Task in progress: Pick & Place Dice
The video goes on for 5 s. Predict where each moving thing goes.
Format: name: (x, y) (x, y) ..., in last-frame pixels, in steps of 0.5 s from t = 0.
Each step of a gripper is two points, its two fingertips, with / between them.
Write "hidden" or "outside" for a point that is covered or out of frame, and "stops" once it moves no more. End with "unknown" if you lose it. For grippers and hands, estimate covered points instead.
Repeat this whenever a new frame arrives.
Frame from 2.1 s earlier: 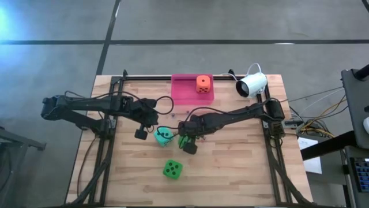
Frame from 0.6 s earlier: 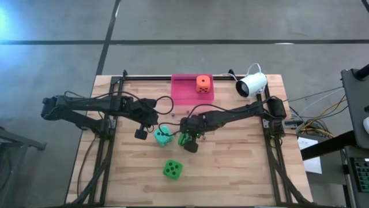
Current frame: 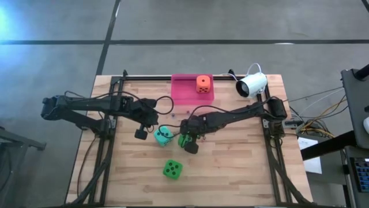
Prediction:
robot's right gripper: (185, 144)/(188, 132) (185, 141)/(187, 129) (188, 131)/(190, 120) (189, 134)/(190, 123) (188, 138)/(189, 125) (187, 137)/(187, 125) (187, 138)/(187, 125) (187, 138)/(187, 124) (186, 137)/(187, 122) stops

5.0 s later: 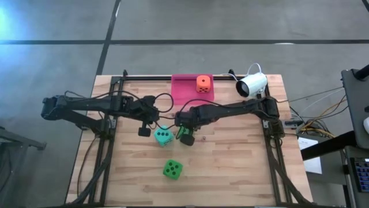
large green foam die: (186, 134) (186, 134) (186, 134) (186, 134) (187, 134) (187, 135) (187, 134) (188, 134) (192, 126) (201, 105) (204, 92)
robot's right gripper: (184, 137)/(188, 123) (186, 138)/(190, 124) (186, 139)/(188, 125) (186, 139)/(188, 125) (186, 139)/(188, 125) (186, 140)/(188, 126) (186, 141)/(188, 127) (187, 139)/(188, 128) (192, 131)/(194, 119) (202, 110)/(203, 97) (205, 98)/(204, 86)

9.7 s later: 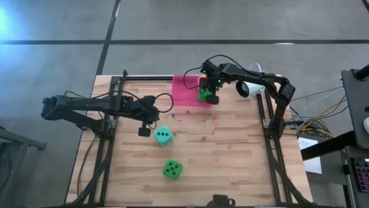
robot's left gripper: (159, 118)/(159, 119) (159, 118)/(159, 119) (159, 118)/(159, 119) (169, 113)/(169, 113) (174, 98)/(174, 98) (186, 92)/(186, 92) (199, 86)/(199, 87) (204, 88)/(204, 88) (204, 90)/(204, 90) stops

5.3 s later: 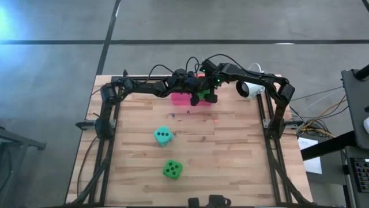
robot's left gripper: (206, 91)/(206, 91) (206, 91)/(206, 91) (206, 92)/(206, 92) (203, 94)/(203, 94) (198, 92)/(198, 92) (179, 89)/(179, 90) (165, 93)/(165, 93) stops

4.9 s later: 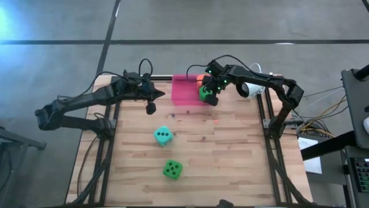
large turquoise foam die: (164, 136) (164, 136) (164, 136) (164, 136) (164, 136) (164, 136) (171, 135) (181, 131) (187, 129) stops
robot's left gripper: (165, 94)/(165, 94) (164, 95)/(164, 95) (162, 101)/(162, 101) (157, 120)/(157, 120) (148, 135)/(148, 136) (156, 140)/(156, 140) (165, 142)/(165, 142) (177, 137)/(177, 137) (178, 134)/(178, 134) (175, 129)/(175, 129) (180, 126)/(180, 127)
robot's right gripper: (204, 102)/(207, 91) (204, 105)/(206, 92) (205, 122)/(204, 108) stops

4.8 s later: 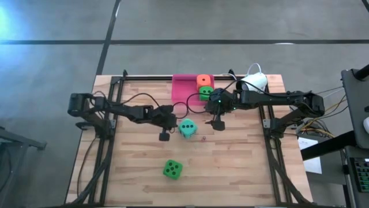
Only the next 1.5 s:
robot's left gripper: (178, 126)/(177, 126) (180, 126)/(180, 126) (168, 120)/(168, 120) (162, 118)/(162, 118)

